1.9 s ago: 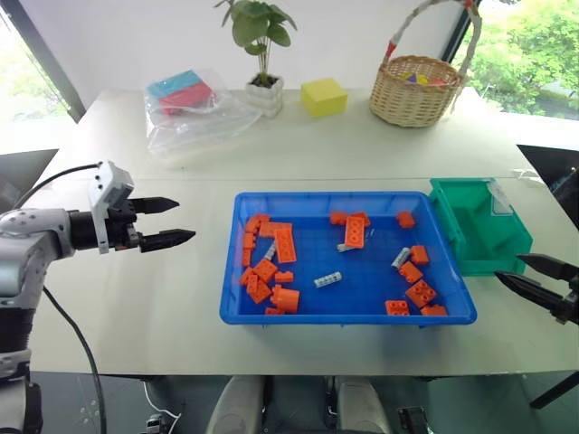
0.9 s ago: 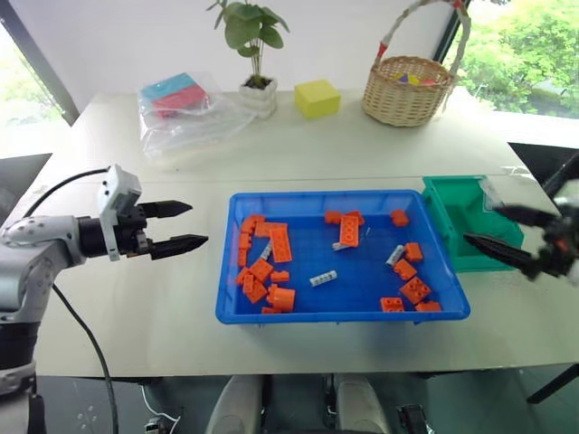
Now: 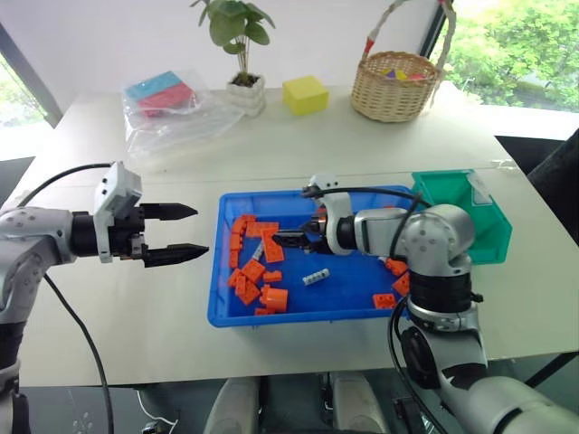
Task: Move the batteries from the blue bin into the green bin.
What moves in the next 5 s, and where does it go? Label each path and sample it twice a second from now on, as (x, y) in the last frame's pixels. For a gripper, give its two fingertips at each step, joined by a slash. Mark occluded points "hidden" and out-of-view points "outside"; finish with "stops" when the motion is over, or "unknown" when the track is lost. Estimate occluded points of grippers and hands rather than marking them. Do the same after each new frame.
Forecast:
grey battery: (259, 250) (258, 250) (257, 250) (258, 250) (258, 250) (259, 250) (258, 250) (255, 250) (254, 251) (256, 252) (339, 207)
flat orange brick: (272, 245) (271, 245) (271, 245) (283, 239) (296, 234) (303, 231) stops
left gripper: (199, 212)/(210, 249) (201, 208)/(212, 245) (203, 203)/(214, 241) (204, 202)/(216, 239) (206, 200)/(219, 237) (207, 201)/(220, 238) (204, 199)/(217, 235) (204, 205)/(216, 242) (202, 222)/(210, 262) (203, 222)/(210, 263) (213, 216)/(221, 257)
right gripper: (276, 232)/(271, 238) (267, 238)/(260, 244) (260, 242)/(252, 249) (255, 229)/(248, 243) (251, 216)/(244, 238) (231, 231)/(246, 278) (227, 228)/(249, 267) (230, 220)/(257, 257) (239, 230)/(263, 258) (252, 246)/(260, 255) (339, 205)/(338, 212)

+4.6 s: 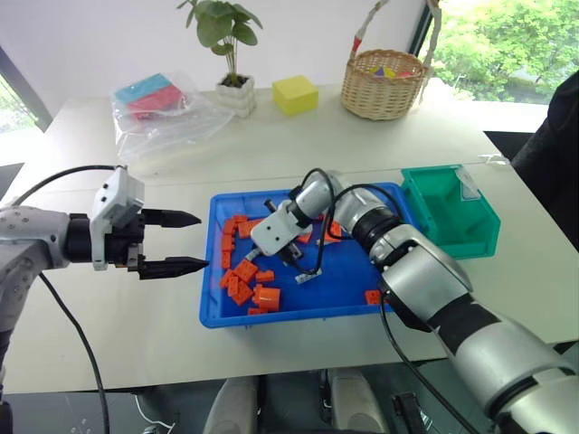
grey battery: (256, 252) (360, 195) (464, 138) (462, 209) (462, 235) (470, 236) (472, 236) (472, 236) (472, 236) (470, 236) hidden
grey battery: (308, 275) (313, 275) (317, 276) (318, 276) (317, 276) (318, 276) (318, 276) (320, 265) (457, 192) hidden hidden
grey battery: (328, 241) (333, 241) (338, 242) stops
flat orange brick: (332, 227) (337, 227) (343, 228) stops
left gripper: (203, 222)/(210, 263) (216, 214)/(224, 255) (229, 207)/(239, 247) (230, 208)/(241, 243) (231, 216)/(242, 254) (233, 216)/(242, 256) (233, 215)/(242, 255) (233, 212)/(243, 251) (236, 211)/(246, 251) (241, 209)/(250, 249) (240, 214)/(250, 254)
right gripper: (254, 249)/(260, 255) (360, 193)/(358, 201) (465, 138)/(456, 147) (465, 209)/(457, 215) (463, 170)/(431, 188) (333, 248)/(337, 281) (318, 265)/(319, 298) (322, 259)/(319, 269) (461, 192)/(452, 199) (456, 200)/(449, 205) (340, 207)/(333, 211)

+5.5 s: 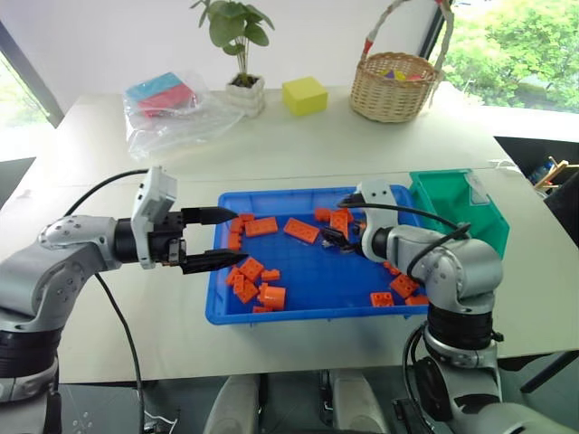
grey battery: (335, 241) (334, 242) (333, 242) (335, 243) (337, 243) (372, 232) (430, 214) (465, 220) (460, 230) (454, 241) (452, 240)
flat orange brick: (339, 227) (337, 224) (317, 212) (302, 221) (286, 230) stops
left gripper: (239, 215)/(249, 255) (236, 214)/(247, 254) (235, 214)/(247, 253) (237, 210)/(247, 250) (238, 207)/(248, 247) (240, 203)/(249, 244) (243, 203)/(252, 243) (248, 204)/(256, 243) stops
right gripper: (329, 227)/(320, 232) (328, 223)/(319, 229) (321, 211)/(313, 223) (326, 216)/(320, 236) (332, 221)/(328, 250) (373, 219)/(369, 242) (435, 211)/(428, 223) (465, 220)/(458, 229) (429, 220)/(430, 237) (394, 219)/(401, 245) (382, 230)/(395, 253)

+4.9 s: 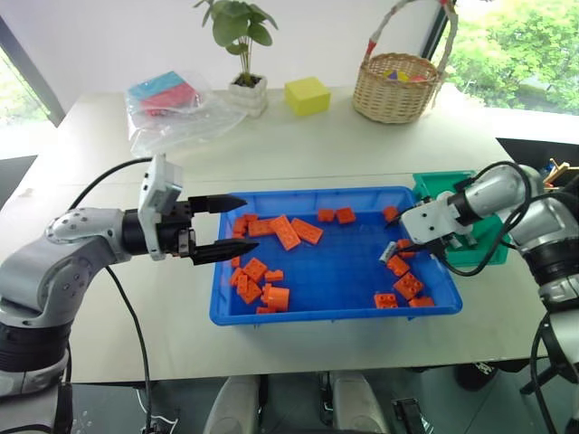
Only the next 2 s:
grey battery: (388, 252) (385, 253) (381, 248) (437, 199) (472, 180)
right gripper: (385, 227)/(397, 250) (371, 241)/(387, 261) (377, 244)/(384, 252) (436, 195)/(433, 203) (473, 179)/(466, 186)

